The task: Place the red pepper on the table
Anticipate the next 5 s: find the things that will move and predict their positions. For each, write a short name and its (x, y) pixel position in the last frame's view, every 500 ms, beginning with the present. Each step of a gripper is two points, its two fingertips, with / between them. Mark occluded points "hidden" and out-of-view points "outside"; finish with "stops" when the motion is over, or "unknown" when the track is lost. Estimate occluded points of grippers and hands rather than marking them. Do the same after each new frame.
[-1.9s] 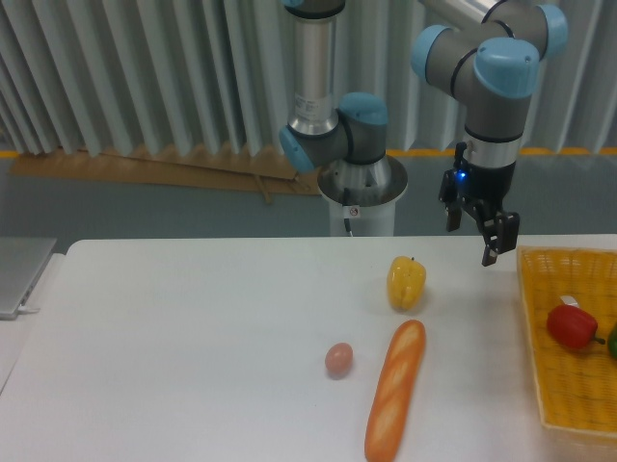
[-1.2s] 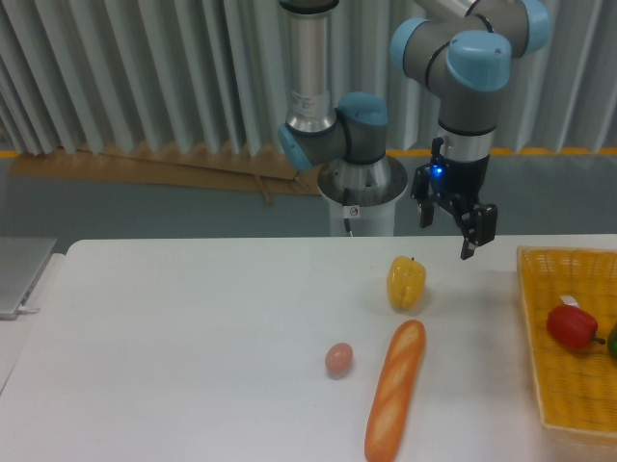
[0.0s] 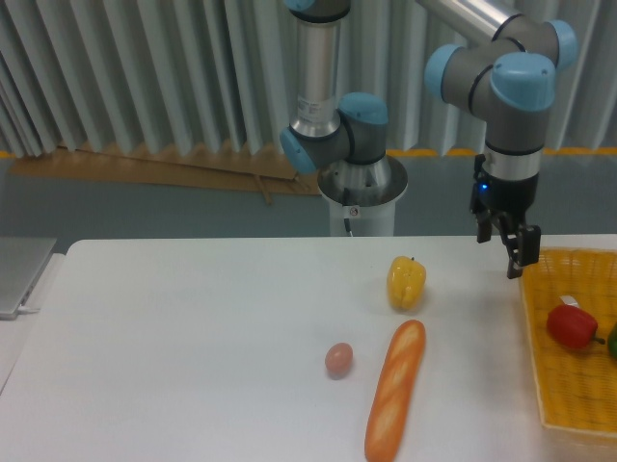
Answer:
black two-finger gripper: (483, 241)/(514, 277) (490, 253)/(521, 288) (505, 264)/(525, 300) (526, 270)/(540, 306) (550, 278)/(562, 313) (567, 288)/(572, 324) (580, 291)/(575, 326) (586, 297)/(577, 332) (582, 308)/(569, 342) (577, 316)/(563, 348) (577, 317)/(563, 345)

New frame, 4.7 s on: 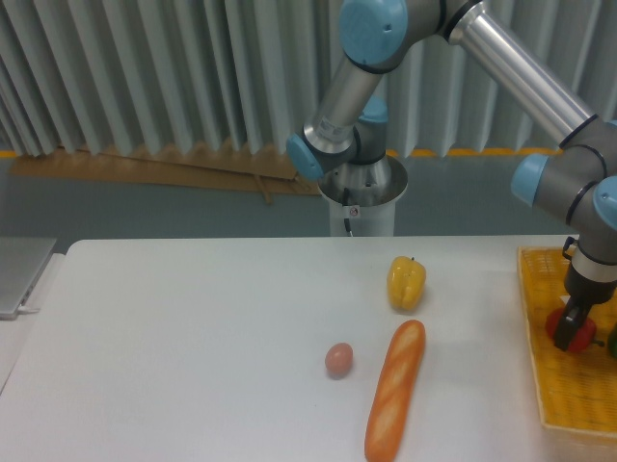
red bell pepper: (571, 329) (574, 326) (576, 323) (562, 309) (516, 293) (455, 294) (397, 301) (359, 315) (335, 333) (313, 352) (309, 367)
black two-finger gripper: (576, 319)/(561, 348) (578, 315)/(564, 343) (580, 312)/(567, 337) (564, 299)/(554, 323) (517, 283)/(514, 307) (454, 285)/(457, 310) (394, 292)/(401, 317) (353, 307)/(364, 332) (329, 326)/(340, 351) (306, 344)/(318, 369) (304, 359)/(315, 384)

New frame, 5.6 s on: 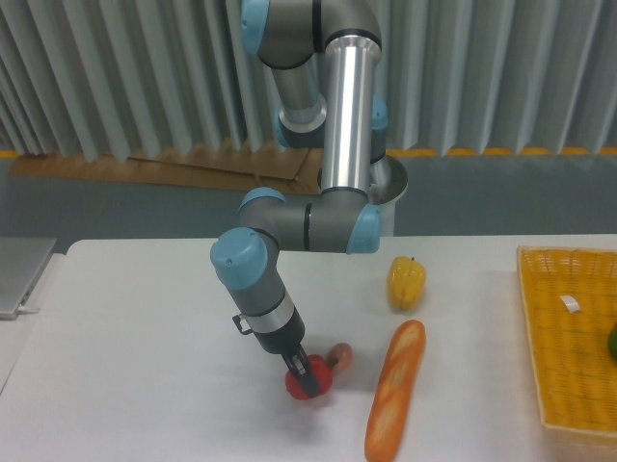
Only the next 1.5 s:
black two-finger gripper: (303, 369)/(314, 395) (302, 367)/(314, 396) (300, 362)/(313, 396) (303, 351)/(317, 386)

